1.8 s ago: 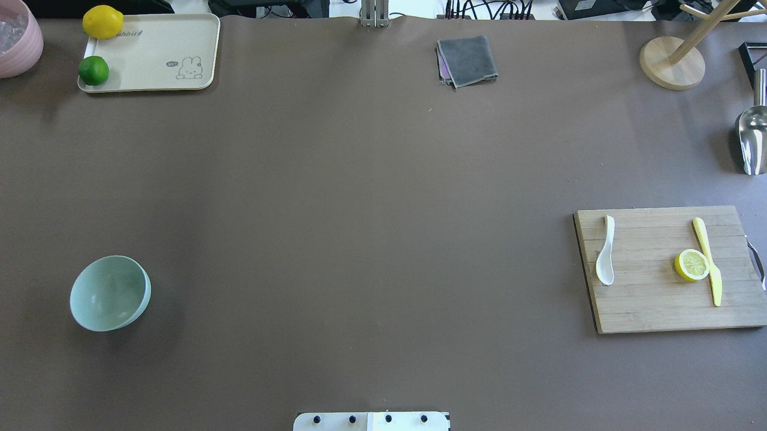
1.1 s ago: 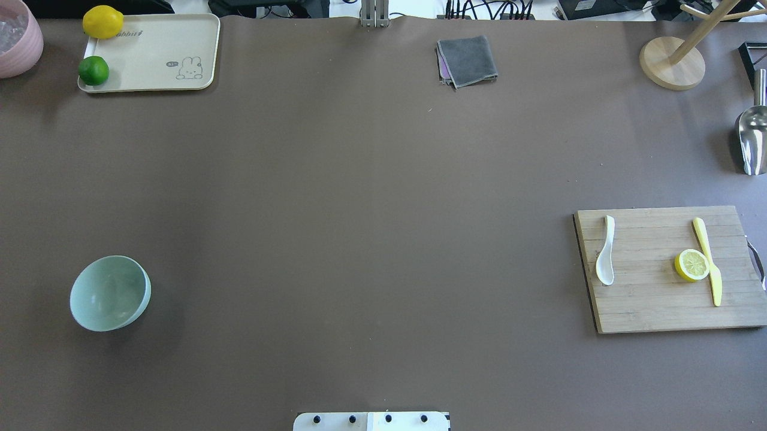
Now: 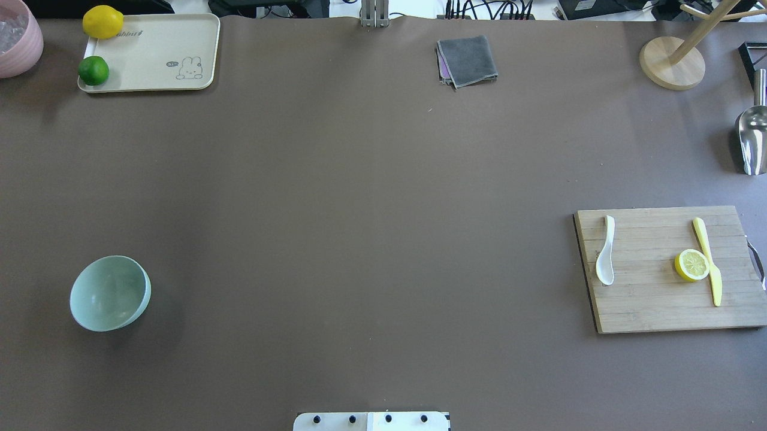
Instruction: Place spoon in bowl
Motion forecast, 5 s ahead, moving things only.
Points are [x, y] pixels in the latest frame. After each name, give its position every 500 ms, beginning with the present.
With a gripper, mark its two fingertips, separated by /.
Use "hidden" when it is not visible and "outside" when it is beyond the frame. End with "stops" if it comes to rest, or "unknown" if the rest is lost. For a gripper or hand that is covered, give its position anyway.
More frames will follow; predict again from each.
pale green bowl: [110, 293] [110, 293] [110, 293] [110, 293] [110, 293] [110, 293] [110, 293] [110, 293] [110, 293] [118, 288] [161, 255]
robot's left gripper: outside outside outside outside outside/[5, 168] [45, 195]/[79, 195] [94, 250]/[125, 253] [87, 282]/[118, 286] [92, 292]/[113, 297] [114, 297]/[116, 297] [154, 272]/[155, 272]
robot's right gripper: outside outside outside outside outside outside [735, 161]/outside [709, 148]/[754, 152] [692, 150]/[737, 155] [691, 150]/[736, 155] [684, 141]/[730, 148]

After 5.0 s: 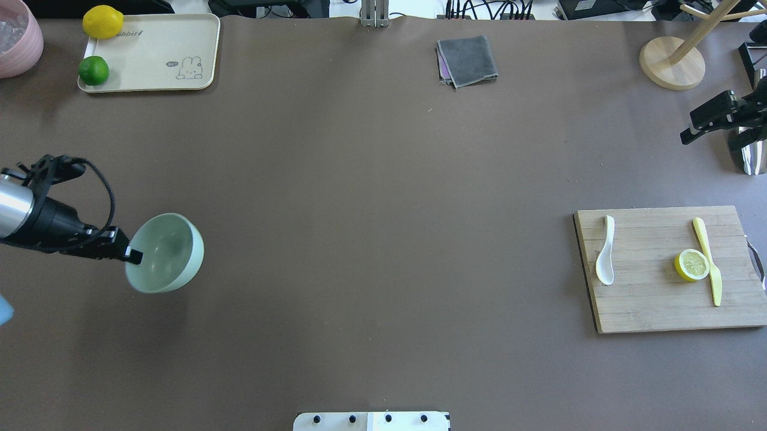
pale green bowl: [164, 253] [272, 209] [344, 183] [353, 190] [362, 197] [368, 201] stops
robot's left gripper: [160, 267]/[161, 266] [257, 209]/[259, 208] [325, 209]/[326, 209] [342, 221]/[344, 221] [339, 222]/[350, 219] [297, 184]/[338, 174] [274, 167]/[318, 158] [269, 169]/[313, 160] stops
robot's right gripper: [682, 142]/[728, 148] [641, 153]/[690, 158] [629, 161]/[679, 174] [628, 167]/[677, 181] [623, 181]/[673, 194] [618, 203]/[669, 216] [606, 214]/[653, 228] [588, 229]/[634, 242] [592, 233]/[634, 245] [597, 236]/[630, 245] [605, 238]/[609, 239]

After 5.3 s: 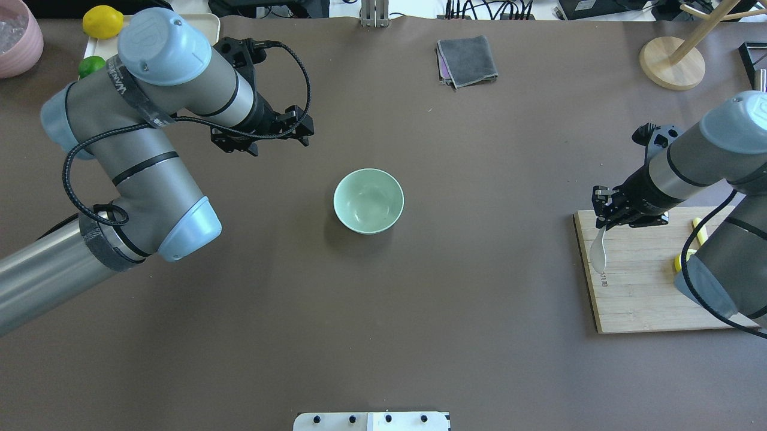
white soup spoon: [598, 247] [547, 199] [457, 171] [400, 169] [376, 187] [364, 199] stops
robot's left gripper: [265, 166]/[308, 157] [182, 131]/[227, 131] [57, 104]/[103, 103] outside/[36, 91] outside/[27, 95] outside/[22, 101] outside/[16, 110] outside outside outside outside
robot's right gripper: [599, 225]/[602, 226] [551, 173]/[555, 175] [450, 143]/[454, 144] [393, 147]/[396, 147] [377, 170]/[380, 170] [364, 172]/[374, 172] [350, 144]/[391, 145] [490, 107]/[539, 97] [686, 103]/[735, 89] outside outside

